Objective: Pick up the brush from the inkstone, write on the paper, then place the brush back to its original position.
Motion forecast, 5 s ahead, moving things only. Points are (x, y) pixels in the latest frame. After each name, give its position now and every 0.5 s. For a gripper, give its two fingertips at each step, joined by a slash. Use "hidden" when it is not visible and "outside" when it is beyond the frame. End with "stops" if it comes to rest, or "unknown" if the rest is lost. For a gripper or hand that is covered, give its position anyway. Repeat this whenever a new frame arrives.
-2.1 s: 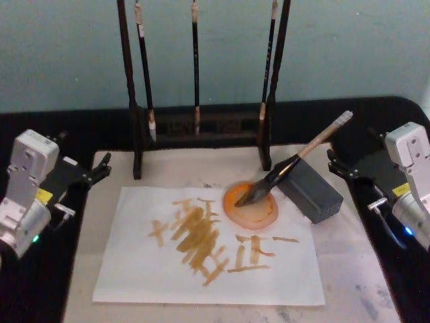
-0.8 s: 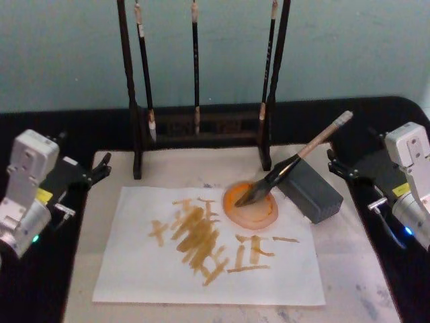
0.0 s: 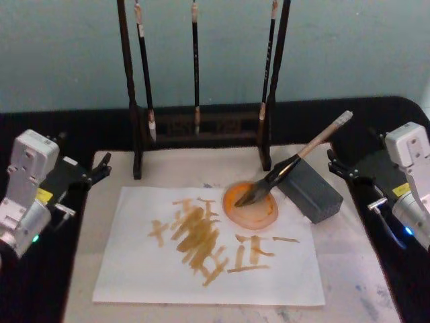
robot's right gripper: (329, 150)/(368, 128) (330, 150)/(369, 127) (330, 152)/(370, 135) (324, 152)/(357, 152) (322, 137)/(349, 147) (311, 126)/(335, 138) (306, 121)/(329, 133) (307, 121)/(329, 133) (312, 124)/(324, 130) (317, 127)/(321, 129) (317, 127)/(321, 129)

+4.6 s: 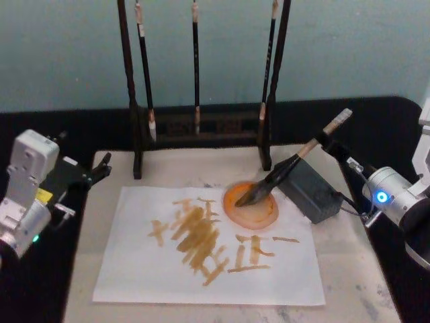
large calligraphy brush with wooden handle: (290, 162) (291, 160) (292, 157) (296, 142) (299, 131) (307, 142) (314, 163) (317, 175) (317, 182) (315, 185) (313, 188)
robot's right gripper: (317, 127)/(321, 129) (317, 127)/(321, 129) (317, 119)/(321, 121) (313, 101)/(317, 102) (310, 86)/(316, 85) (314, 100)/(321, 97) (319, 124)/(325, 120) (318, 139)/(325, 135) (316, 145)/(323, 140) (314, 147)/(320, 142) (311, 152)/(317, 147)

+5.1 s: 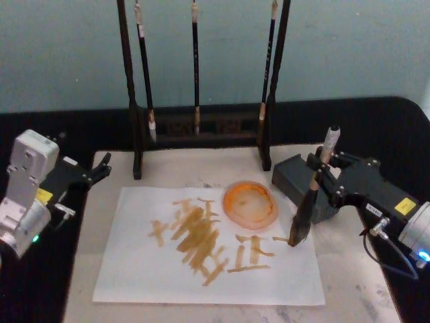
large calligraphy brush with wooden handle: (313, 189) (310, 197) (305, 206) (311, 189) (311, 167) (309, 146) (307, 125) (301, 127) (295, 135) (290, 142) (288, 149)
robot's right gripper: (310, 154)/(317, 148) (306, 164)/(313, 158) (298, 176)/(304, 169) (306, 157)/(313, 150) (326, 113)/(333, 107) (329, 88)/(335, 86) (326, 76)/(331, 76) (320, 84)/(324, 85) (316, 94)/(320, 96) (312, 103)/(315, 106) (309, 112)/(312, 115)

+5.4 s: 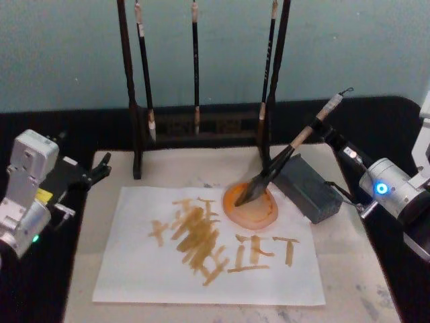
large calligraphy brush with wooden handle: (286, 153) (286, 153) (286, 157) (288, 159) (288, 161) stops
robot's right gripper: (309, 114)/(313, 117) (310, 114)/(313, 116) (305, 110)/(315, 118) (302, 108)/(319, 121) (302, 108)/(319, 121) (307, 112)/(325, 126) (312, 116)/(329, 130) (319, 128)/(338, 142) (326, 133)/(351, 143) (313, 128)/(350, 126) (301, 148)/(344, 134)

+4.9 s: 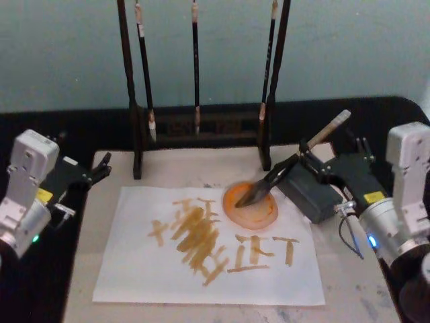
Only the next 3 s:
robot's right gripper: (302, 141)/(345, 130) (299, 167)/(341, 151) stops

